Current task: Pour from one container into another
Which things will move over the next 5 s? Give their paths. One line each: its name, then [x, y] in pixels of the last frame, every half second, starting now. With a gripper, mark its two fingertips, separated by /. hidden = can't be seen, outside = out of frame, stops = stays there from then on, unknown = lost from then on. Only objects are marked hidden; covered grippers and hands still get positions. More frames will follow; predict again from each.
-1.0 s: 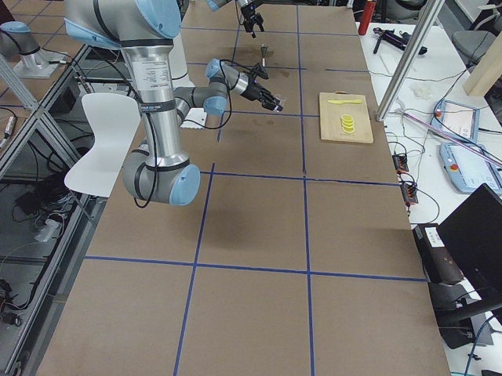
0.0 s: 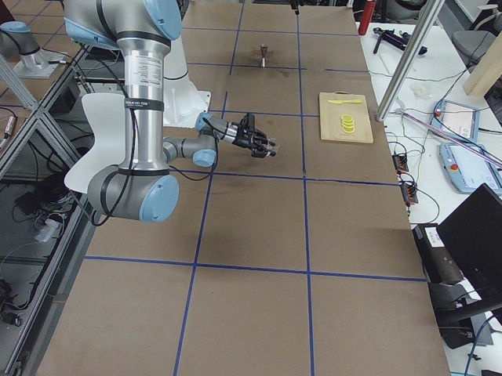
small clear glass cup: [273, 146] [272, 166] [269, 169] [266, 172] [264, 175] [262, 176] [262, 177] [261, 177] [261, 178] hidden hidden
robot's right gripper: [275, 146]/[276, 154] [275, 166]/[275, 175] [271, 172]/[271, 180] [268, 171]/[268, 180] [266, 173]/[267, 182] [265, 174]/[266, 182] [264, 172]/[264, 184] [258, 170]/[259, 186] [244, 166]/[246, 184] [245, 179]/[247, 199] [265, 200]/[269, 223]

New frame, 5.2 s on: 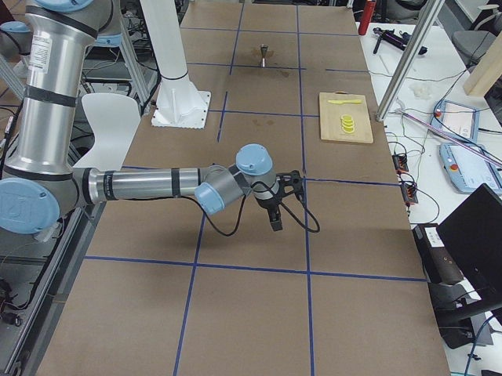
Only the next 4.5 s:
robot's left gripper: [297, 2]/[293, 9] outside outside/[288, 1] outside/[288, 4] stops
robot's right gripper: [274, 203]/[279, 227] [285, 201]/[286, 228] [279, 212]/[279, 239] [281, 218]/[281, 245] stops

